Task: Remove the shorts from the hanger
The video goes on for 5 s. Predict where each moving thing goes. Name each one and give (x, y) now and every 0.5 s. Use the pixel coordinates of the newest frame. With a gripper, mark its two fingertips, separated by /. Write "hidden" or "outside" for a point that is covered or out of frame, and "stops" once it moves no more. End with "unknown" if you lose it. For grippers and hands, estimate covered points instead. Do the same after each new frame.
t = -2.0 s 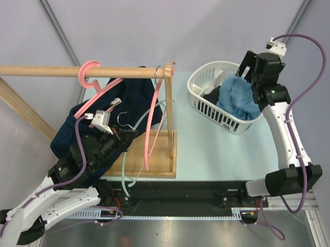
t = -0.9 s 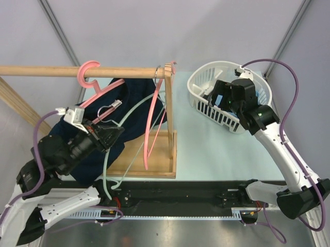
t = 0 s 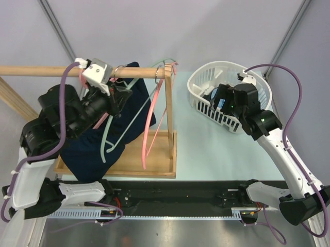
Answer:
navy blue shorts: (107, 125) (106, 125) (106, 125) (107, 125) (107, 125) (107, 125) (113, 121) (105, 119) (95, 125) (113, 143) (132, 153)
pink hanger with plastic hook: (106, 102) (106, 102) (105, 101) (105, 101) (105, 101) (105, 101) (106, 98) (92, 100) (74, 113) (107, 138) (144, 137)
mint green hanger: (131, 104) (146, 101) (141, 106) (155, 114) (148, 115) (149, 113) (144, 112) (144, 113) (147, 113) (148, 114) (151, 114)
pink hanger with metal hook: (155, 112) (153, 107) (159, 112) (165, 115) (166, 115) (163, 114) stops
robot's left gripper: (129, 90)/(130, 91) (148, 90)/(149, 90) (144, 90)/(152, 95) (105, 90)/(119, 100) (89, 90)/(108, 94) (96, 96)/(106, 98) (105, 99)/(106, 99) (97, 99)/(97, 99) (71, 120)/(71, 120) (109, 136)/(109, 136) (145, 133)/(145, 133)
robot's right gripper: (212, 101)/(230, 106) (212, 104)/(230, 109) (212, 106)/(230, 111) (211, 108)/(229, 113) (210, 110)/(229, 114) (210, 112)/(228, 116) (209, 112)/(228, 117) (209, 113)/(228, 117) (208, 113)/(226, 117) (203, 114)/(221, 117) (192, 112)/(209, 115)

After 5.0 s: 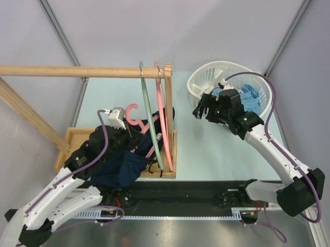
navy blue shorts: (131, 153) (134, 149) (135, 149) (135, 147) (135, 146) (135, 146) (135, 145) (134, 143) (135, 144) (137, 146) (139, 147)
pink hanger with plastic hook: (143, 137) (154, 130) (155, 130) (150, 130) (147, 133) (147, 133) (141, 122) (118, 111) (102, 115) (116, 108) (123, 97)
robot's left gripper: (145, 134)/(145, 134) (154, 127)/(154, 127) (156, 129)/(156, 129) (152, 132)/(152, 132) (145, 137)/(145, 137) (144, 137)/(144, 137) (137, 122)/(137, 122) (116, 110)/(116, 110) (98, 118)/(98, 118) (116, 107)/(116, 107) (121, 92)/(121, 92)
robot's right gripper: (194, 112)/(210, 116) (171, 114)/(184, 114) (168, 116)/(177, 115) (178, 113)/(178, 113) (185, 112)/(185, 112) (186, 114)/(186, 114) (180, 116)/(180, 116) (183, 112)/(183, 112) (186, 107)/(186, 107) (187, 104)/(187, 104) (184, 104)/(184, 104)

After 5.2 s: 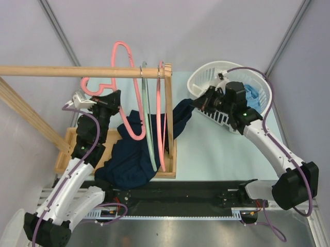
navy blue shorts: (141, 147) (177, 135) (221, 123) (212, 138) (202, 145) (202, 150) (201, 150) (196, 149) (199, 131) (232, 89) (241, 58)
pink hanger with plastic hook: (121, 92) (121, 110) (123, 124) (125, 129) (125, 130) (127, 132) (128, 132) (128, 133) (128, 133) (128, 135) (127, 137)
robot's left gripper: (118, 90)/(118, 90) (119, 114)/(119, 114) (120, 122)/(120, 122) (122, 124)/(122, 124) (123, 126)/(123, 126) (124, 127)/(124, 127) (125, 128)/(125, 128) (126, 128)/(126, 128) (126, 129)/(126, 129) (126, 131)/(126, 131) (125, 132)/(125, 132)
robot's right gripper: (191, 103)/(191, 103) (229, 87)/(229, 87) (256, 79)/(256, 79) (215, 92)/(215, 92) (196, 118)/(197, 118) (198, 139)/(215, 140) (195, 146)/(211, 147) (191, 149)/(197, 149) (204, 128)/(207, 129) (234, 83)/(238, 83) (242, 47)/(246, 47)

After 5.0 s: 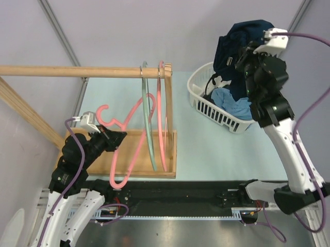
navy blue shorts: (241, 57) (227, 81) (219, 92) (217, 90) stops
pink hanger with plastic hook: (127, 137) (126, 138) (123, 139) (116, 130) (114, 106) (115, 90) (122, 88) (126, 90) (121, 96) (111, 110) (111, 110)
mint green hanger: (148, 114) (148, 114) (148, 114) (148, 114) (148, 114) (146, 113) (141, 111) stops
pink hanger with metal hook: (161, 114) (161, 114) (161, 114) (161, 114) (161, 114) (161, 113) (159, 111) (155, 110) (154, 109) (155, 112) (157, 113)
robot's left gripper: (125, 132)/(125, 132) (124, 134)/(124, 134) (122, 135)/(122, 135) (107, 131)/(107, 131) (94, 111)/(94, 111) (112, 89)/(112, 89) (117, 90)/(117, 90) (123, 89)/(123, 89) (118, 93)/(122, 93) (95, 96)/(115, 99) (55, 120)/(72, 119)
robot's right gripper: (242, 47)/(247, 47) (224, 69)/(235, 72) (210, 96)/(228, 100) (216, 95)/(235, 99) (219, 96)/(239, 100) (220, 97)/(240, 102) (218, 100)/(237, 104) (217, 100)/(236, 105) (216, 102)/(235, 106) (215, 103)/(234, 107) (213, 105)/(232, 109)

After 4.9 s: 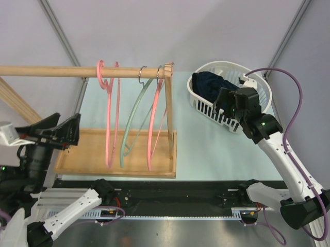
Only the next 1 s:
robot's left gripper: (59, 113)/(78, 113) (95, 138)/(110, 134) (122, 153)/(133, 147)
robot's right gripper: (214, 104)/(233, 108) (199, 124)/(216, 126) (195, 151)/(202, 153)

